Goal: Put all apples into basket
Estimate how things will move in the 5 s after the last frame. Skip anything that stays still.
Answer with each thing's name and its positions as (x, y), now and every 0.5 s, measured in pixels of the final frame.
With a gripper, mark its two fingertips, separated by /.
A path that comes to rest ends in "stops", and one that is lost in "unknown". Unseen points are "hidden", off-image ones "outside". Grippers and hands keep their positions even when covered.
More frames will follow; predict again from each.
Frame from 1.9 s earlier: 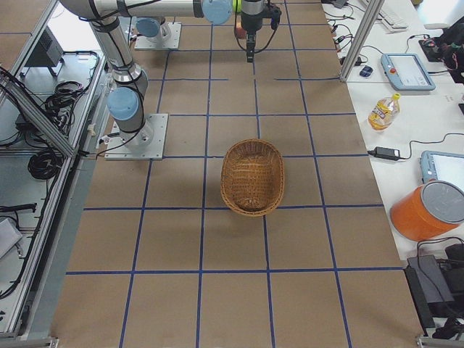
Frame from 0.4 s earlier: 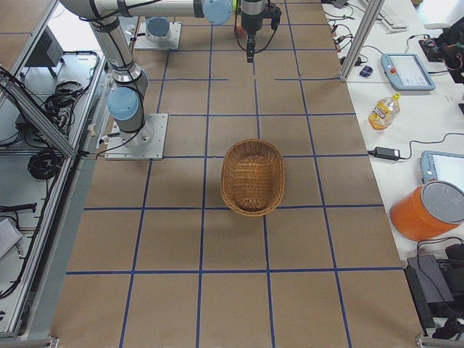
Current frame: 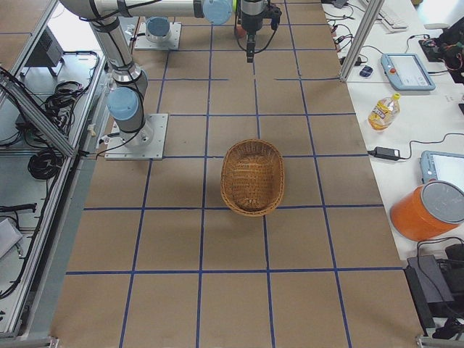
red-yellow apple: (241, 31) (241, 31) (242, 33) (247, 40) (252, 46) (253, 62) (253, 74) (254, 74) (254, 74) (254, 74) (255, 77)
right gripper (near arm): (250, 62)/(250, 58) (250, 62)/(250, 58) (250, 62)/(250, 58) (250, 62)/(250, 58) (250, 62)/(250, 58) (250, 62)/(250, 58) (252, 62)/(252, 58) (260, 62)/(260, 56) (261, 68)/(260, 61) (259, 75)/(259, 66) (260, 85)/(259, 75)
left gripper (far arm): (240, 22)/(240, 16) (239, 31)/(240, 23) (239, 39)/(241, 30) (245, 45)/(246, 36) (251, 51)/(251, 42) (253, 64)/(252, 56) (254, 74)/(252, 67) outside outside outside outside

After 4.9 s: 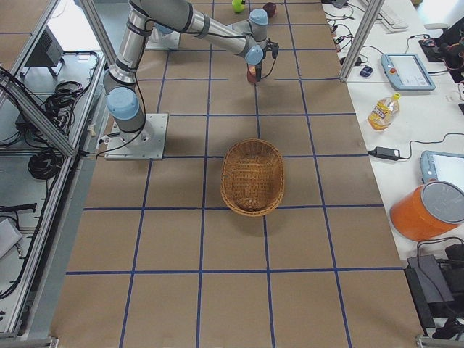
red-yellow apple: (254, 74) (260, 90) (266, 106) (270, 124) (264, 154) (258, 183) (263, 182) (268, 177) stops
green apple: (239, 5) (238, 5) (238, 5) (238, 6) (246, 11) (254, 17) hidden hidden hidden (262, 70) (262, 70)
right gripper (near arm): (258, 81)/(257, 71) (266, 97)/(264, 87) (273, 113)/(270, 103) (279, 131)/(276, 121) (275, 161)/(270, 150) (270, 191)/(265, 180) (271, 154)/(271, 145) (272, 120)/(275, 114) (270, 104)/(272, 96) (268, 87)/(268, 79) (264, 73)/(264, 65)
left gripper (far arm): outside outside outside (239, 9)/(241, 3) (246, 16)/(248, 8) (254, 22)/(255, 14) (256, 44)/(257, 36) (257, 62)/(257, 54) outside outside outside

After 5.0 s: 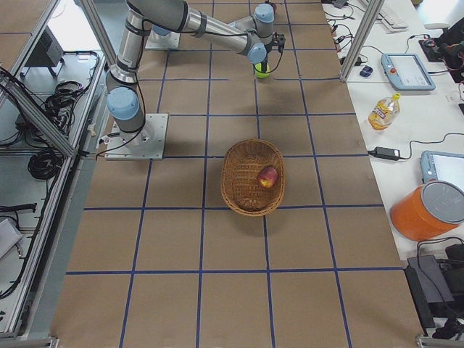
green apple: (262, 70) (262, 70) (261, 86) (259, 115) (257, 143) (256, 155) (256, 160) stops
dark red apple: (269, 9) (269, 9) (269, 11) (269, 13) (270, 15) hidden hidden hidden (259, 75) stops
right gripper (near arm): (264, 72)/(264, 64) (264, 76)/(264, 66) (265, 93)/(265, 84) (265, 122)/(267, 112) (265, 151)/(268, 141) (264, 148)/(268, 138) (263, 129)/(267, 122) (263, 111)/(265, 103) (262, 92)/(264, 84) (262, 88)/(263, 80) (261, 85)/(263, 76)
left gripper (far arm): outside (269, 7)/(269, 1) (269, 9)/(269, 3) (270, 14)/(270, 7) (270, 19)/(271, 10) (267, 36)/(267, 27) (262, 59)/(262, 50) (263, 52)/(263, 44) (267, 30)/(268, 24) outside outside

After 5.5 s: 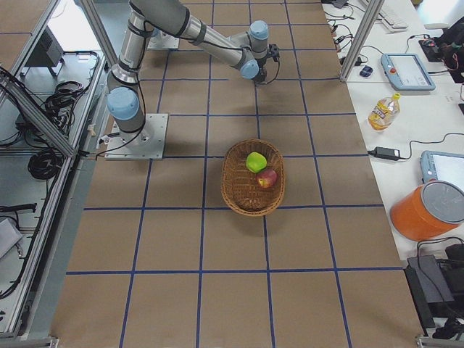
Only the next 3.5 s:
dark red apple: (259, 75) (266, 92) (269, 114) (260, 151) (251, 187) (248, 185) (245, 181) (243, 177)
right gripper (near arm): (261, 82)/(262, 72) (270, 100)/(273, 90) (275, 123)/(277, 113) (270, 157)/(267, 147) (265, 191)/(256, 181) (262, 152)/(257, 143) (259, 111)/(258, 103) (257, 73)/(260, 67)

